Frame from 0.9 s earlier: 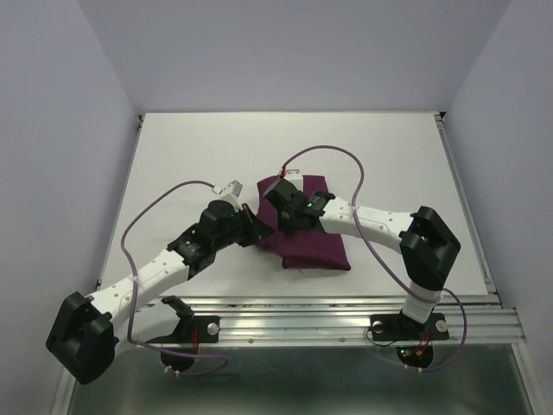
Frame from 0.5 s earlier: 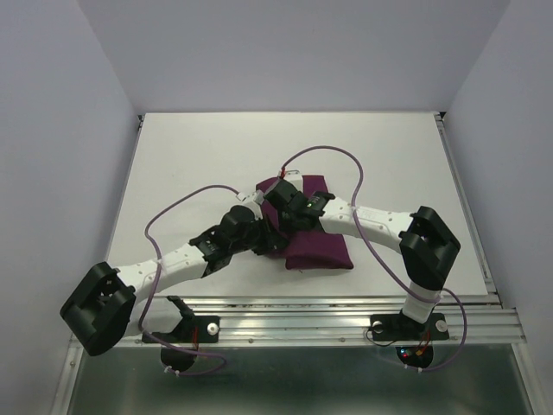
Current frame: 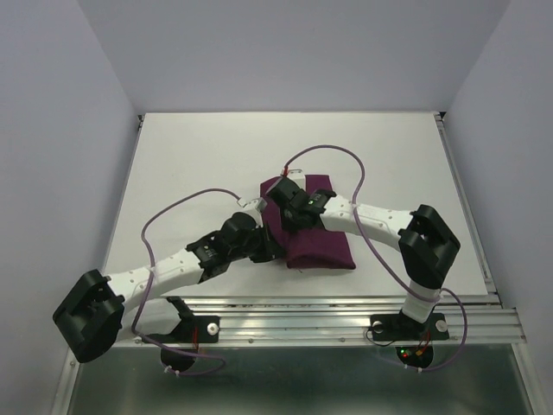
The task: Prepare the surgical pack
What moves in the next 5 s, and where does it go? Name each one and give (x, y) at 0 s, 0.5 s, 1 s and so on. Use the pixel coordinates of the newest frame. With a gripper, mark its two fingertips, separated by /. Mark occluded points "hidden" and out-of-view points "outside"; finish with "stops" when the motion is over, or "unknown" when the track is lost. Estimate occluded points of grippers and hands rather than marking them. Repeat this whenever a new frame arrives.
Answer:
left gripper: (283, 252)/(278, 258) (272, 242)/(266, 249) (278, 237)/(273, 244) (273, 227)/(266, 234) (274, 225)/(269, 232) (283, 222)/(280, 230) (289, 220)/(285, 230) (289, 220)/(286, 231) (289, 223)/(286, 232) (285, 223)/(282, 231) (264, 231)/(266, 236)
right gripper: (283, 226)/(290, 233) (283, 222)/(290, 229) (284, 219)/(291, 226) (286, 217)/(293, 224) (287, 217)/(294, 224) (288, 216)/(295, 223) (290, 214)/(297, 221) (292, 214)/(299, 221) (291, 217)/(298, 224) (286, 219)/(292, 226) (277, 222)/(282, 229)

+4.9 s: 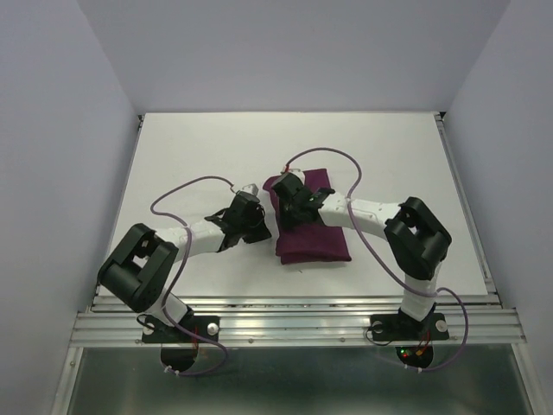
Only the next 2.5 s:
purple folded cloth: (308, 216) (300, 215) (300, 216) (300, 217) (298, 220) (297, 221)
left gripper: (269, 232)/(271, 237) (250, 225)/(253, 231) (262, 205)/(263, 210) (269, 194)/(264, 199) (255, 180)/(251, 186) (245, 169)/(241, 176)
right gripper: (281, 223)/(287, 230) (267, 215)/(272, 222) (278, 209)/(285, 218) (283, 224)/(284, 239) (287, 213)/(287, 231) (289, 203)/(289, 224)

